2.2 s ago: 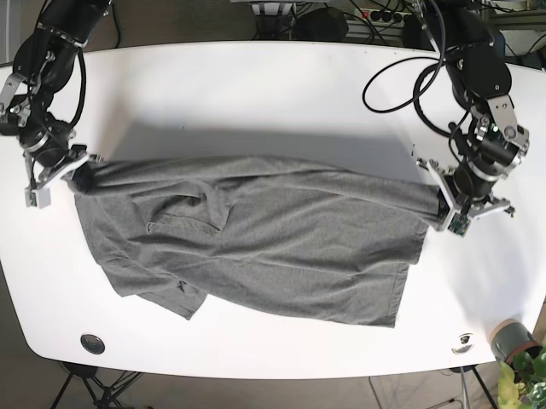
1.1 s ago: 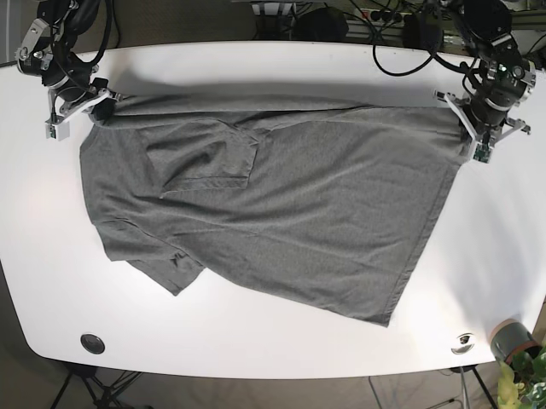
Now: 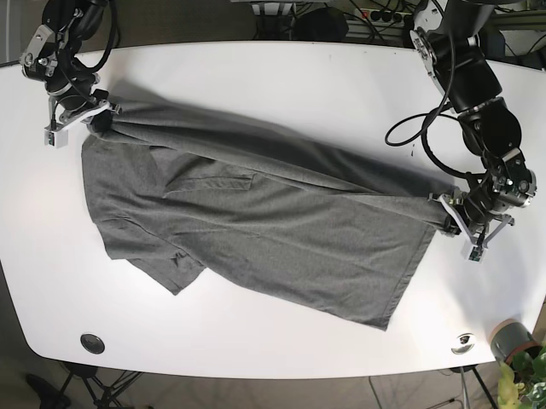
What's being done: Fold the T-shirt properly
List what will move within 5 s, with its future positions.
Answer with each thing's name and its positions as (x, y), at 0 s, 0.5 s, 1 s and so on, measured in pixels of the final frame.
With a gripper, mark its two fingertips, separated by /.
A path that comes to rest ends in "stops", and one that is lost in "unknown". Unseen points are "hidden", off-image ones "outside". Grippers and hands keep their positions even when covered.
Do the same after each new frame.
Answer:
grey T-shirt: (253, 210) (253, 210) (253, 210) (253, 210) (253, 210) (253, 210) (264, 201) (275, 187) (285, 172) (295, 158) (297, 152)
robot's left gripper: (451, 234)/(450, 234) (461, 246)/(436, 241) (474, 263)/(447, 257) (464, 221)/(437, 212) (456, 199)/(431, 193) (449, 204)/(436, 201) (453, 185)/(451, 184) (480, 149)/(478, 148) (486, 129)/(484, 129) (481, 96)/(479, 96) (486, 89)/(482, 88)
robot's right gripper: (104, 128)/(103, 128) (104, 131)/(103, 131) (105, 131)/(104, 130) (105, 131)/(104, 130) (106, 131)/(104, 131) (106, 131)/(104, 131) (106, 131)/(105, 131) (142, 124)/(141, 124) (130, 117)/(128, 118) (128, 91)/(126, 92) (142, 85)/(111, 96)

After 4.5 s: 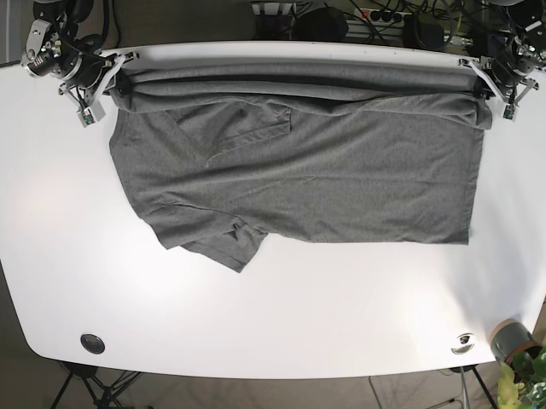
grey T-shirt: (295, 158) (297, 152) (300, 147) stops
robot's left gripper: (481, 96)/(479, 96) (486, 89)/(482, 88) (498, 114)/(482, 111) (481, 114)/(465, 110) (465, 98)/(448, 91) (509, 88)/(488, 85) (496, 89)/(479, 87) (485, 90)/(481, 89) (489, 103)/(487, 103) (495, 104)/(484, 102) (492, 100)/(477, 97)
robot's right gripper: (128, 91)/(126, 92) (142, 85)/(111, 96) (139, 102)/(108, 111) (210, 96)/(180, 118) (245, 89)/(217, 115) stops

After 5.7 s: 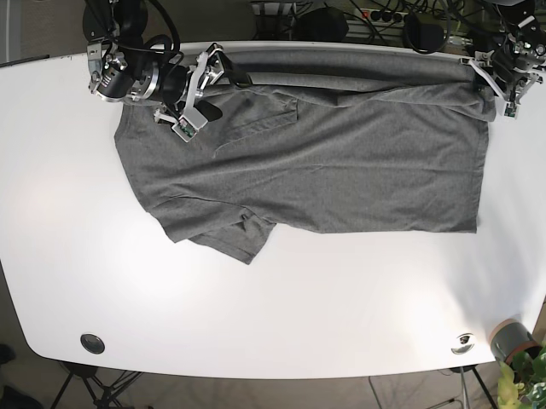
robot's left gripper: (493, 90)/(477, 87) (481, 91)/(479, 90) (487, 113)/(486, 113) (490, 141)/(488, 141) (493, 143)/(492, 143) (499, 150)/(487, 148) (498, 146)/(487, 145) (495, 139)/(484, 138) (486, 131)/(476, 130) stops
robot's right gripper: (247, 88)/(219, 114) (247, 88)/(219, 114) (251, 88)/(223, 114) (250, 89)/(222, 114) (229, 100)/(199, 123) (216, 127)/(187, 144) (244, 140)/(217, 158) (248, 140)/(225, 155) (236, 147)/(234, 148) (229, 171)/(227, 172) (196, 198)/(193, 199)

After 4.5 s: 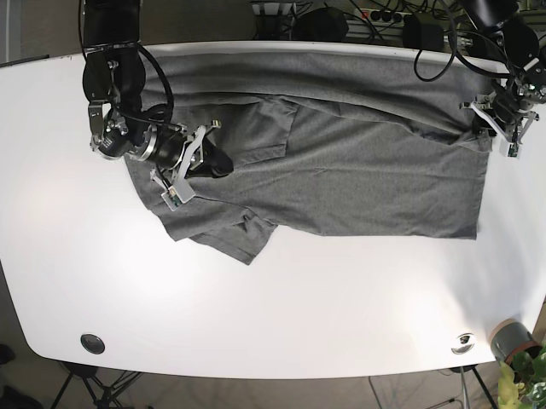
robot's left gripper: (487, 131)/(476, 130) (487, 131)/(476, 130) (487, 129)/(476, 128) (490, 135)/(478, 133) (500, 162)/(484, 159) (499, 161)/(484, 159) (498, 167)/(483, 164) (506, 211)/(490, 208) (502, 240)/(474, 245) (484, 228)/(458, 235) (468, 231)/(461, 232)
robot's right gripper: (229, 171)/(227, 172) (196, 198)/(193, 199) (193, 207)/(191, 209) (183, 205)/(149, 217) (157, 219)/(117, 225) (168, 232)/(133, 234) (190, 226)/(155, 227) (193, 219)/(185, 221) stops

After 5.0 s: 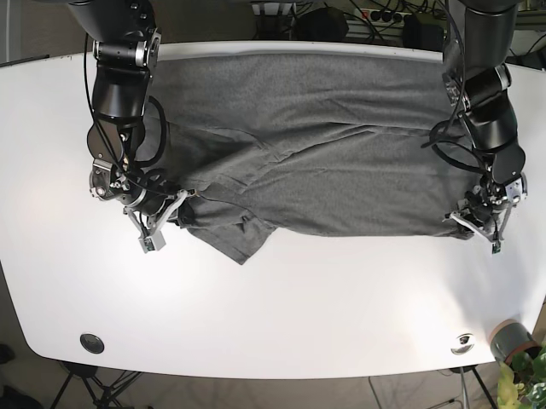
grey T-shirt: (304, 147) (304, 153) (300, 154) (297, 133) (295, 120) (294, 111) (294, 109) (294, 109) (293, 110) (291, 128) (287, 155)
robot's left gripper: (468, 231)/(461, 232) (465, 231)/(464, 231) (473, 220)/(472, 220) (473, 170)/(472, 170) (475, 145)/(474, 145) (479, 133)/(478, 132) (478, 124)/(456, 119) (463, 151)/(440, 143) (456, 137)/(435, 130) (453, 149)/(433, 143) (445, 176)/(425, 172)
robot's right gripper: (189, 219)/(187, 220) (182, 239)/(179, 240) (165, 233)/(163, 234) (154, 194)/(151, 195) (149, 161)/(145, 162) (151, 140)/(148, 141) (174, 123)/(132, 135) (203, 139)/(169, 155) (198, 125)/(177, 133) (188, 133)/(168, 138) (169, 170)/(150, 174)

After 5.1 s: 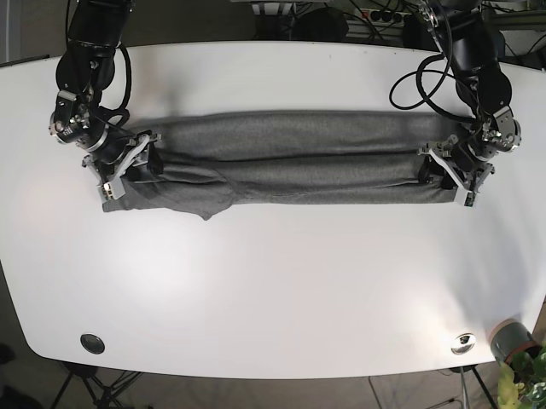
robot's right gripper: (161, 171)/(142, 176) (139, 188)/(104, 192) (170, 186)/(135, 192) (162, 189)/(128, 193) (131, 197)/(92, 203) (169, 194)/(133, 201) (157, 188)/(123, 192) (153, 190)/(143, 192) (149, 181)/(147, 181) (140, 164)/(138, 164) (142, 149)/(139, 150)

